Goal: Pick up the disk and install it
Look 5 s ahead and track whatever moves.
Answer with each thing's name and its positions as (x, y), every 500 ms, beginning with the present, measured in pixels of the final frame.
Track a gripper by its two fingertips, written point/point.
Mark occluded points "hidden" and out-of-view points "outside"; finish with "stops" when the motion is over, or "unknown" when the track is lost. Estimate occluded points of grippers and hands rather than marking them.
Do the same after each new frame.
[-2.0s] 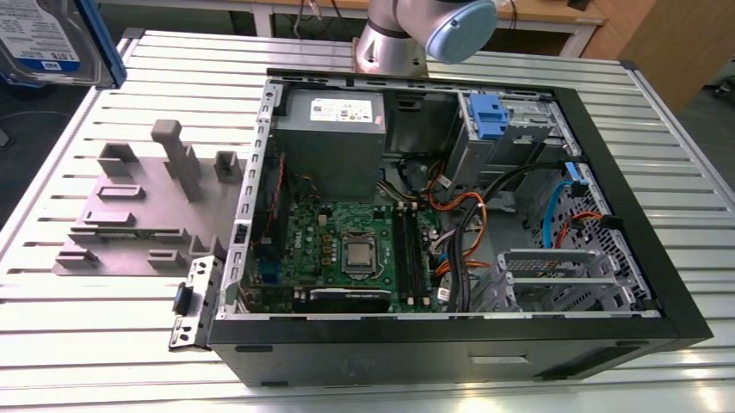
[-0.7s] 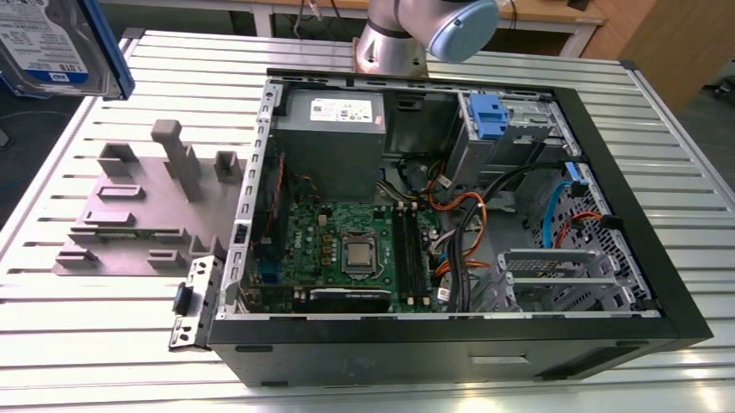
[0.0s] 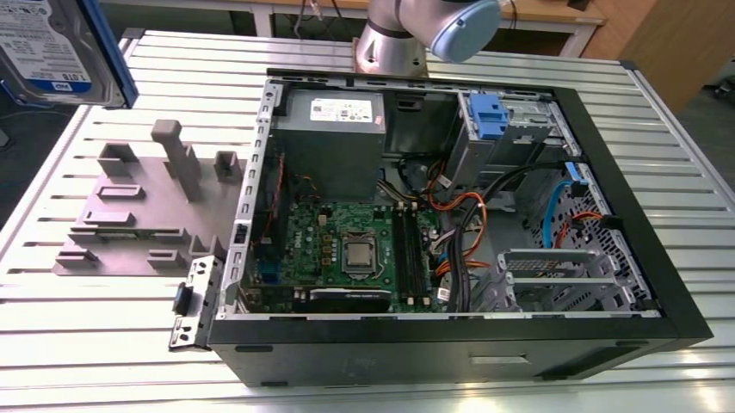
hard disk in blue caddy: (52, 37) (55, 42) (63, 47) (74, 51) (81, 54) (85, 55) (88, 56) (91, 57) (93, 57) stops
gripper: outside outside outside outside outside/(1, 6) outside outside/(6, 11) outside/(11, 12) outside/(12, 11) outside/(15, 12) outside/(18, 12)

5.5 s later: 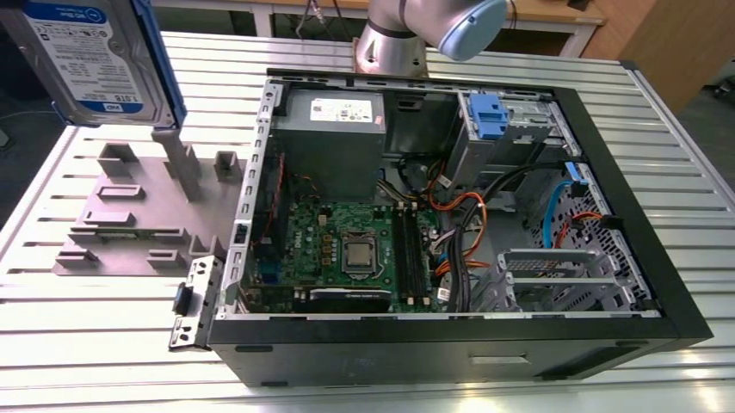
gripper: outside/(20, 12) outside/(21, 12) outside/(25, 12) outside/(26, 12) outside/(28, 12) outside/(29, 12) outside/(31, 13) outside/(32, 13) stops

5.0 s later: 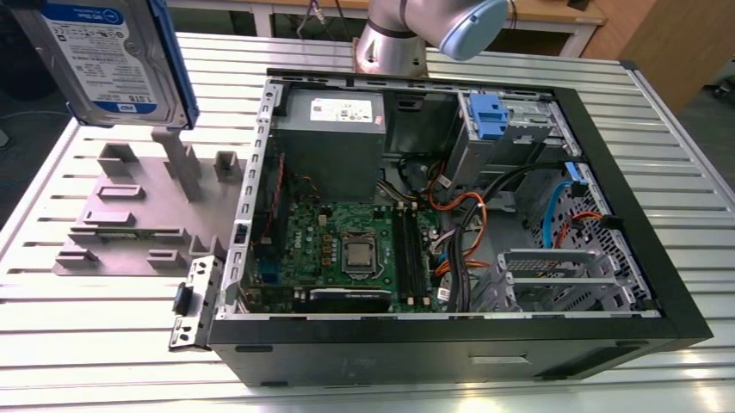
hard disk in blue caddy: (113, 60) (114, 60) (115, 60) (117, 60) (118, 60) (120, 60) (121, 60) (123, 60) stops
gripper: outside/(38, 13) outside/(39, 13) outside/(41, 13) outside/(43, 13) outside/(45, 13) outside/(47, 13) outside/(49, 14) outside/(51, 14) outside/(53, 14) stops

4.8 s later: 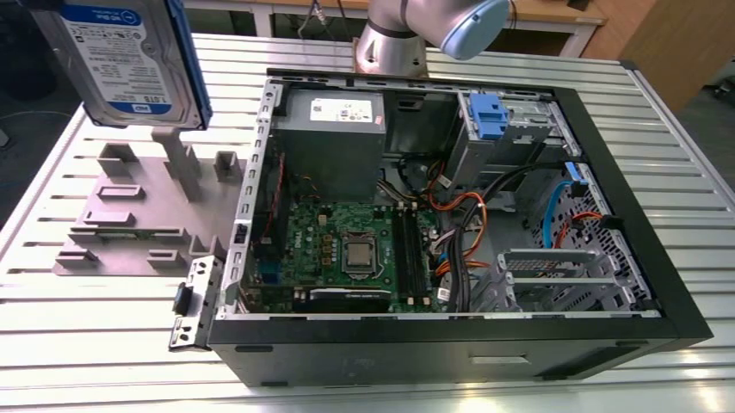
hard disk in blue caddy: (127, 60) (129, 60) (130, 60) (132, 60) (147, 61) (149, 61) stops
gripper: outside/(56, 14) outside/(58, 14) outside/(60, 14) outside/(61, 14) (97, 0)/(82, 15) (98, 0)/(84, 15) (100, 1)/(85, 16) stops

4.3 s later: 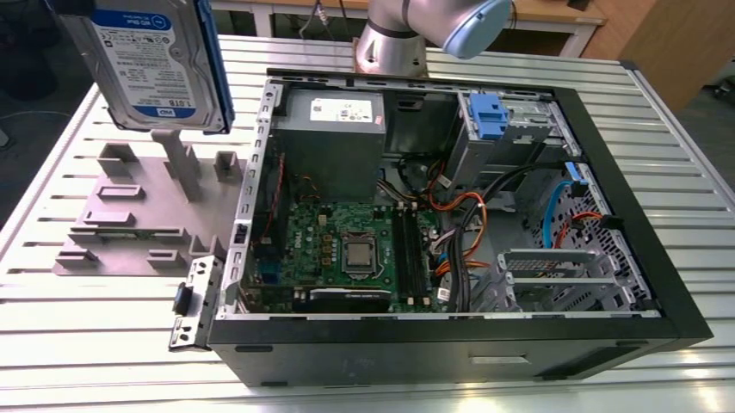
gripper: (101, 3)/(87, 18) (103, 1)/(89, 17) (105, 1)/(91, 17) (106, 1)/(92, 17) (108, 1)/(94, 17) (109, 1)/(95, 17) (111, 1)/(97, 17) (112, 1)/(99, 17) stops

